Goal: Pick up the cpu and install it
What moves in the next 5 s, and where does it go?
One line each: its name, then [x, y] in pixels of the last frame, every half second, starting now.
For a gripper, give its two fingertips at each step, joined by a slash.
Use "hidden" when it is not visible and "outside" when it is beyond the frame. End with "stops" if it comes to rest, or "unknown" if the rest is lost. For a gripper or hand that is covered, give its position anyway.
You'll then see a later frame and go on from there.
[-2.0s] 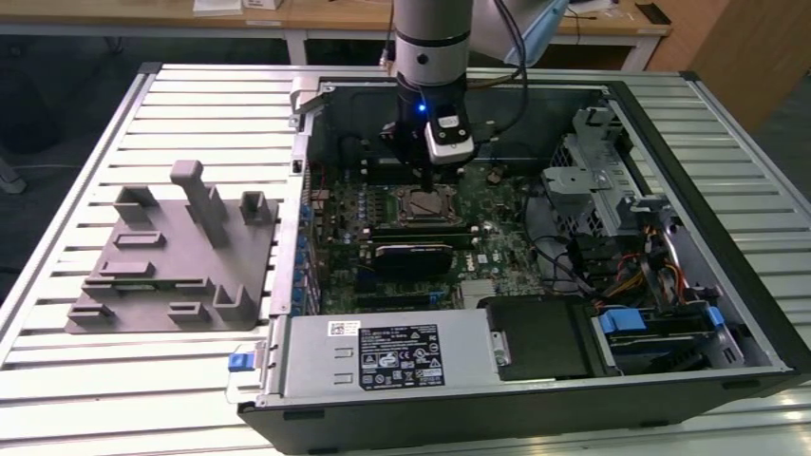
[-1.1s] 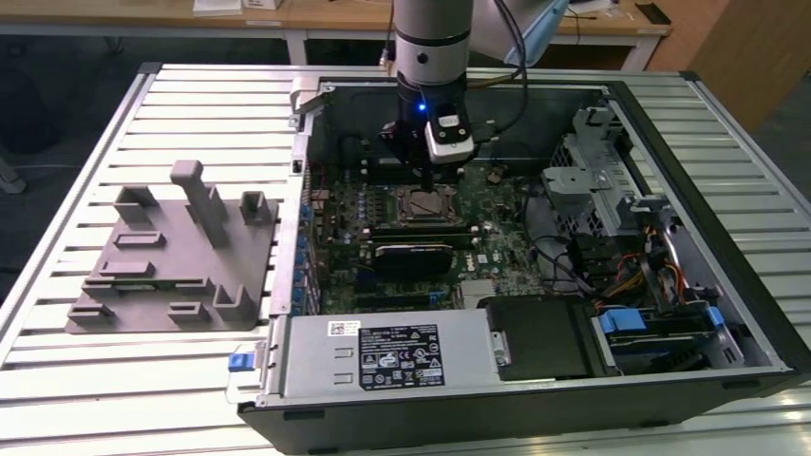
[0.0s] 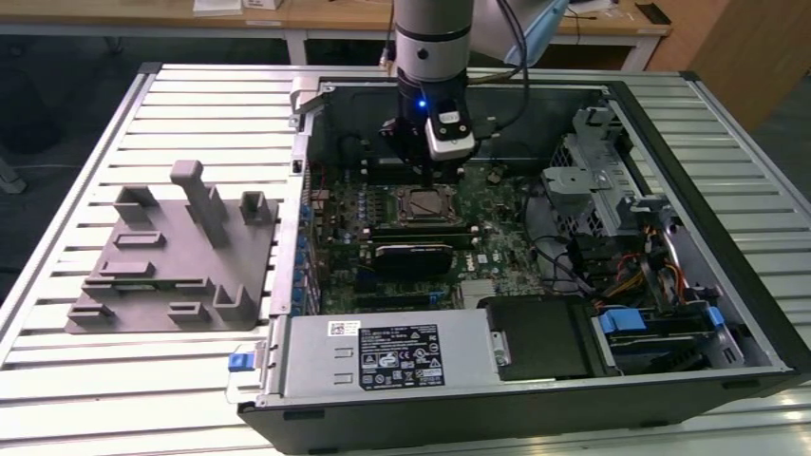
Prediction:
gripper: [428, 190]/[428, 190] [428, 188]/[428, 187] [429, 189]/[428, 189] [430, 195]/[429, 195] [430, 201]/[430, 201] [431, 206]/[431, 206] [432, 212]/[432, 212] [432, 213]/[432, 213] [430, 216]/[429, 216] [425, 218]/[424, 218] [419, 220]/[419, 220]

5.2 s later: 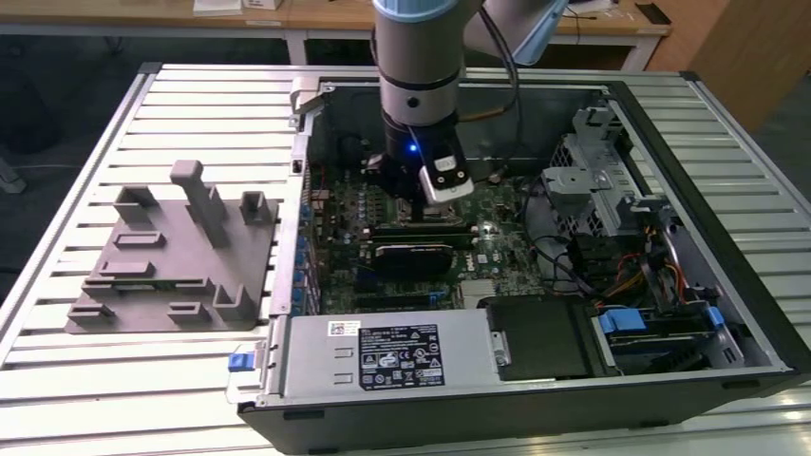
gripper: [418, 220]/[418, 220] [416, 223]/[415, 223] [411, 226]/[411, 225] [406, 225]/[405, 225] [406, 227]/[405, 226] [405, 226]/[405, 225] [405, 226]/[405, 226] [405, 225]/[405, 225] [403, 225]/[403, 225] [398, 227]/[397, 227] [396, 225]/[396, 225]

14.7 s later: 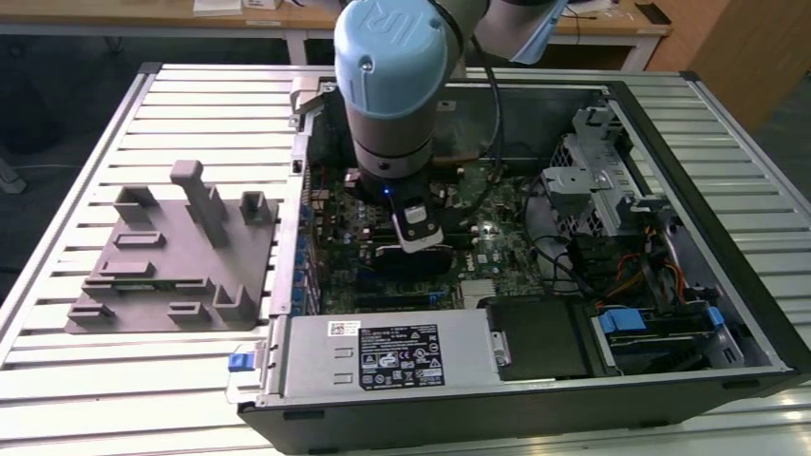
gripper: [396, 220]/[396, 219] [397, 214]/[396, 213] [397, 212]/[397, 212] [398, 213]/[397, 212] [404, 214]/[404, 214] [412, 214]/[411, 214] [417, 211]/[416, 211] [420, 210]/[419, 210] [423, 209]/[423, 209] stops

